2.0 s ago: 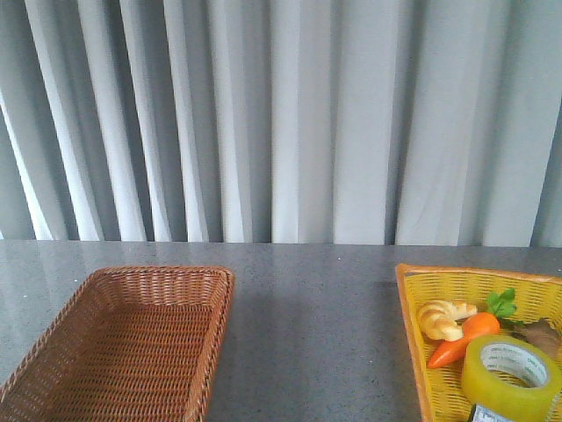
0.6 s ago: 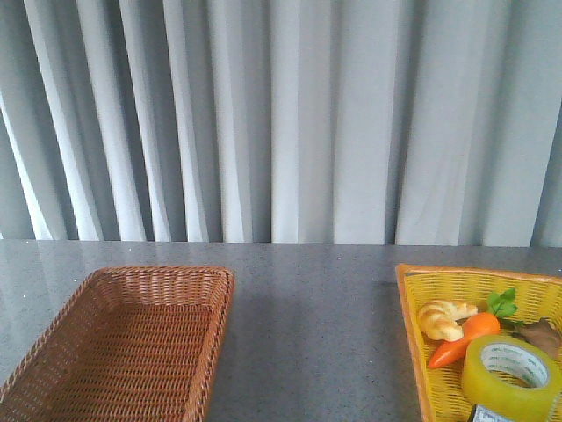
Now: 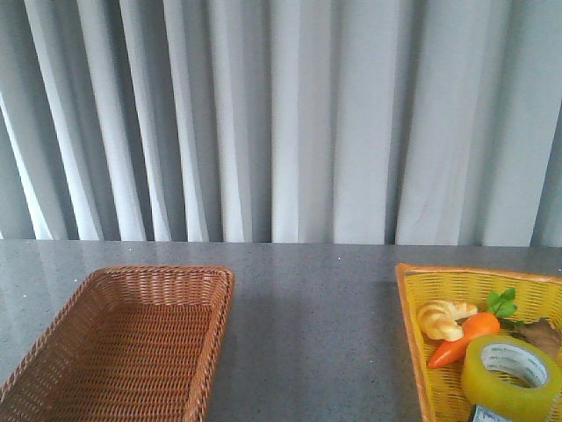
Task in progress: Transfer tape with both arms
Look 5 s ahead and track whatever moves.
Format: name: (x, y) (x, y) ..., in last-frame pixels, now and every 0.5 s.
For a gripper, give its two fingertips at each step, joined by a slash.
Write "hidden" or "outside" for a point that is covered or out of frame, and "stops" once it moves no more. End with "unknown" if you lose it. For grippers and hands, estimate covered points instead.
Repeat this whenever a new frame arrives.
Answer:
yellow tape roll: (511, 378) (511, 378) (511, 378) (511, 378) (511, 378) (511, 378) (511, 378) (511, 378) (460, 336) (398, 284) (369, 308)
robot's left gripper: outside outside outside outside/(25, 226) outside/(35, 275) outside/(35, 285) outside/(39, 307) stops
robot's right gripper: outside outside outside (560, 299)/outside (543, 273)/outside (512, 356)/(560, 355) (542, 359)/outside (528, 379)/outside (542, 387)/(558, 388) (440, 258)/(453, 256) (352, 345)/(362, 340)

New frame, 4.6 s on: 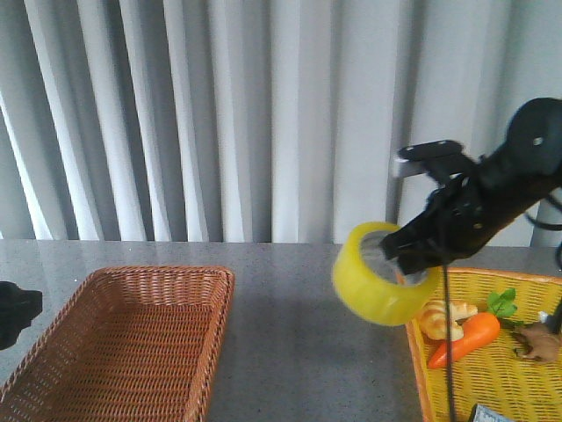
yellow tape roll: (385, 273) (365, 316) (344, 359) (332, 384) (332, 384) (332, 384) (332, 384) (331, 384) (334, 366) (294, 281) (205, 288)
robot's left gripper: outside/(36, 304) outside/(36, 308) outside/(38, 308) outside/(42, 304) (105, 215)/(152, 221) (260, 272)/(299, 283) (292, 356)/(330, 373) (295, 356)/(322, 366) (305, 353)/(318, 357) (273, 246)/(287, 252) (133, 210)/(147, 215)
robot's right gripper: (401, 269)/(413, 266) (351, 356)/(361, 351) (338, 378)/(361, 367) (376, 249)/(407, 240) (555, 235)/(555, 235) (555, 253)/(555, 253) stops

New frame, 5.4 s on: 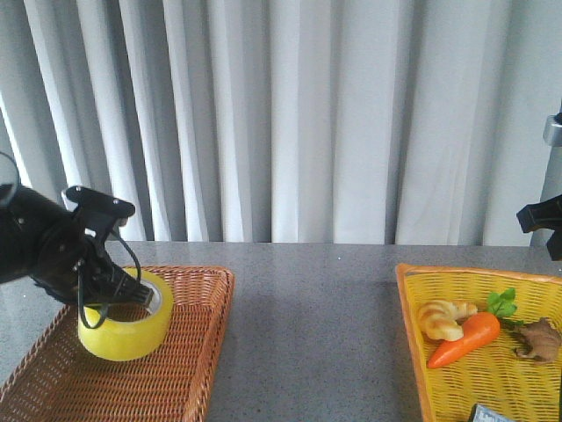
yellow tape roll: (126, 315) (142, 349) (140, 353) stops
robot's left gripper: (103, 292)/(117, 296) (119, 332)/(132, 336) (114, 333)/(142, 339) (109, 240)/(138, 242) (47, 119)/(48, 119) (47, 124)/(47, 124) outside outside outside outside outside

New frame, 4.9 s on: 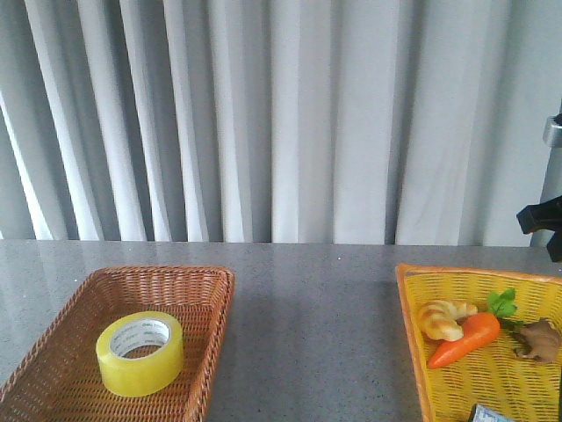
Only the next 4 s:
robot's right gripper: (555, 254)/(555, 254) (555, 254)/(555, 254) (555, 254)/(555, 254) (555, 254)/(555, 254) outside outside outside outside outside

